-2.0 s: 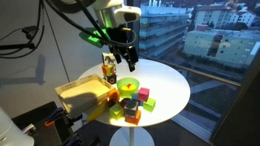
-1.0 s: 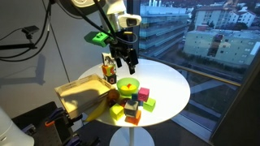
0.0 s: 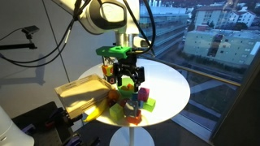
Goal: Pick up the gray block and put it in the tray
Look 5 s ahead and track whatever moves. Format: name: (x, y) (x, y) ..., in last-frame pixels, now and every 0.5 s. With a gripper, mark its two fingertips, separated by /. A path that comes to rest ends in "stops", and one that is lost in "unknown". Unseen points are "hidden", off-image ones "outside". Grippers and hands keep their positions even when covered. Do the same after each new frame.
gray block: (131, 108) (131, 108) (131, 108) (131, 108) (131, 108) (131, 108) (131, 108) (131, 109) (129, 107) (123, 103) (115, 98)
gripper: (136, 92)/(120, 86) (141, 96)/(123, 92) (144, 100)/(126, 97) (140, 101)/(122, 98) (140, 102)/(122, 99) (139, 102)/(122, 99) (140, 104)/(123, 101) (138, 108)/(125, 105) (136, 109)/(126, 106) (131, 104)/(121, 101) (120, 99)/(112, 96)

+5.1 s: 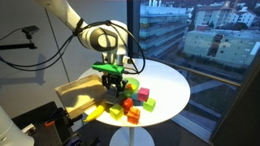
gray block: (112, 97) (102, 92) (96, 89) (95, 88) (95, 89) (95, 89) (95, 87) (95, 85) (98, 86) (101, 87) (102, 88)
gripper: (118, 98)/(109, 95) (108, 93)/(101, 90) (102, 89)/(94, 87) (102, 89)/(94, 87) (103, 90)/(96, 88) (102, 89)/(95, 88) (99, 87)/(93, 85) (99, 86)/(93, 84) (103, 87)/(97, 84) (104, 87)/(100, 84) (105, 89)/(101, 85)

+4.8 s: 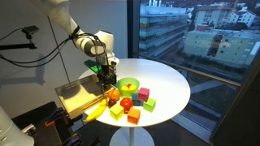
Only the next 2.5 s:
gripper: (105, 88)/(101, 85) (106, 90)/(99, 84) (105, 89)/(98, 82) (102, 87)/(94, 81) (98, 84)/(90, 79) (93, 77)/(85, 72)

